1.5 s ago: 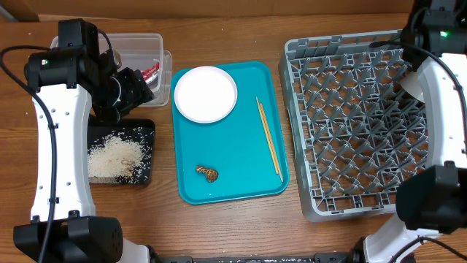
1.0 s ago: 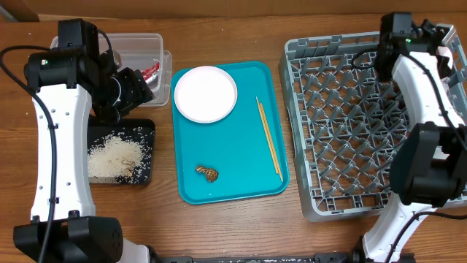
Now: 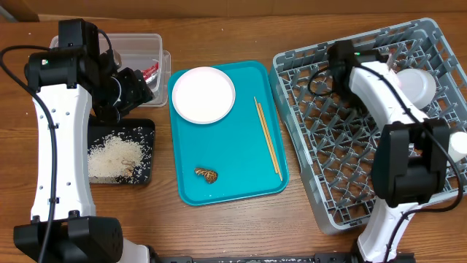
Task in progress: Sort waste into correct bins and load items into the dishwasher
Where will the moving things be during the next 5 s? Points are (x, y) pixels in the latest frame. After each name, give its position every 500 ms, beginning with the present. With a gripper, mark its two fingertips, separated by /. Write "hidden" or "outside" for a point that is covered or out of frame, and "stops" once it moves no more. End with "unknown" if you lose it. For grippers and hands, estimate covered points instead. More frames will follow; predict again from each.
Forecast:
small pink bowl: (384, 82) (379, 84) stops
robot's right gripper: (387, 102)/(396, 102) (373, 77)/(413, 84) (379, 89)/(421, 102) (413, 108)/(413, 108) (382, 131)/(383, 131) (362, 165)/(362, 165) (344, 156)/(344, 156) (346, 161)/(346, 161) (357, 166)/(357, 166) (362, 167)/(363, 167) (361, 148)/(361, 148)

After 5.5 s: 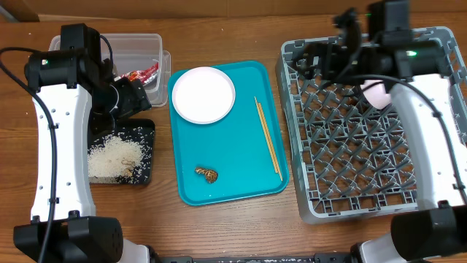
pale pink plate: (204, 95) (204, 95) (204, 95) (204, 95) (209, 98) (239, 95) (318, 35) (347, 48) (359, 65) (349, 84) (350, 84)
robot's right gripper: (286, 67)/(317, 70) (249, 68)/(281, 66) (224, 87)/(254, 82) (223, 99)/(243, 99) (237, 106)/(237, 106) (266, 87)/(266, 87) (374, 34)/(375, 34) (384, 61)/(384, 61) (374, 79)/(374, 79) (341, 74)/(373, 82) (277, 103)/(305, 103)

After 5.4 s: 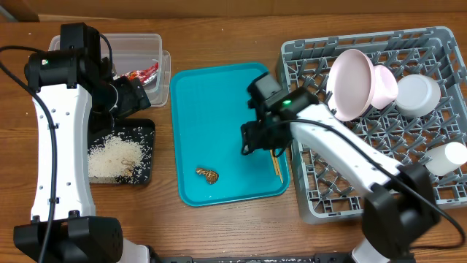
wooden chopstick: (267, 137) (267, 137) (266, 137) (266, 137) (266, 137) (266, 136) (265, 136) (264, 136) (262, 137) (260, 142) (280, 122)
robot's right gripper: (246, 146)/(269, 143) (246, 155)/(268, 152) (252, 152)/(274, 147) (250, 156)/(271, 152) (254, 156)/(272, 153) (247, 147)/(267, 144) (249, 153)/(268, 150) (251, 153)/(267, 152) (259, 155)/(263, 155) (262, 160)/(262, 160) (274, 132)/(274, 132)

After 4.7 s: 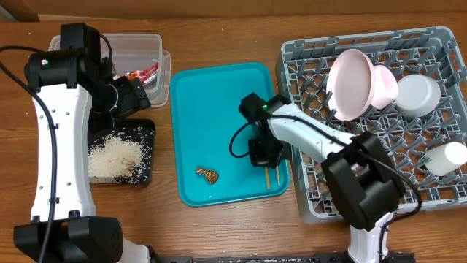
wooden chopstick: (263, 149) (292, 104) (304, 134) (307, 145) hidden hidden hidden hidden hidden hidden hidden
wooden chopstick: (274, 145) (274, 145) (274, 145) (274, 145) (274, 145) (274, 145) (274, 145) (274, 145) (273, 146) (271, 141) (270, 127)
robot's right gripper: (267, 166)/(267, 166) (297, 128)/(297, 127) (310, 152)/(310, 152) (307, 153)/(317, 151) (273, 111)/(285, 108) (258, 138)/(272, 134) (262, 146)/(276, 142) (264, 146)/(279, 142) (264, 150)/(278, 147) (262, 151)/(269, 150) (263, 152)/(264, 151)

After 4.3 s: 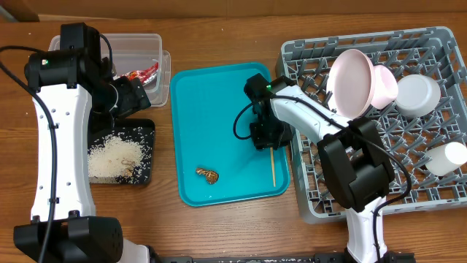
wooden chopstick: (271, 147) (271, 133) (270, 119) (269, 105) (293, 129) (308, 145) stops
robot's left gripper: (115, 123)/(147, 106) (115, 123)/(147, 106) (114, 124)/(147, 106) (114, 124)/(148, 106) (114, 124)/(148, 106) (114, 124)/(148, 106) (126, 122)/(161, 106) (167, 150)/(204, 137) (186, 179)/(217, 163) (190, 183)/(217, 166) (197, 183)/(220, 165)
robot's right gripper: (261, 151)/(274, 148) (262, 152)/(265, 151) (263, 155)/(263, 154) (275, 112)/(275, 112) (309, 133)/(309, 133) (304, 144)/(311, 142) (322, 106)/(342, 107) (361, 109)/(392, 119) stops

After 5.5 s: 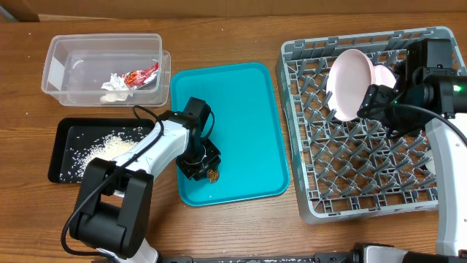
brown food scrap: (209, 174) (208, 173) (177, 152) (125, 138) (92, 150) (92, 156) (88, 156) hidden hidden hidden (88, 156)
robot's left gripper: (205, 176)/(214, 169) (206, 174)/(210, 170) (185, 153)/(189, 149) (111, 133)/(114, 130) (89, 157)/(91, 153) (88, 166)/(97, 153) (85, 110)/(98, 94) (139, 125)/(170, 117) (135, 138)/(167, 130) (135, 158)/(166, 149) (132, 176)/(167, 163)
robot's right gripper: (360, 109)/(391, 120) (360, 109)/(391, 120) (360, 109)/(391, 120) (360, 109)/(391, 120) (360, 109)/(391, 120) (360, 109)/(391, 120) (346, 70)/(377, 81) (302, 100)/(330, 108) (319, 121)/(352, 127) (326, 146)/(359, 152) (345, 147)/(385, 157)

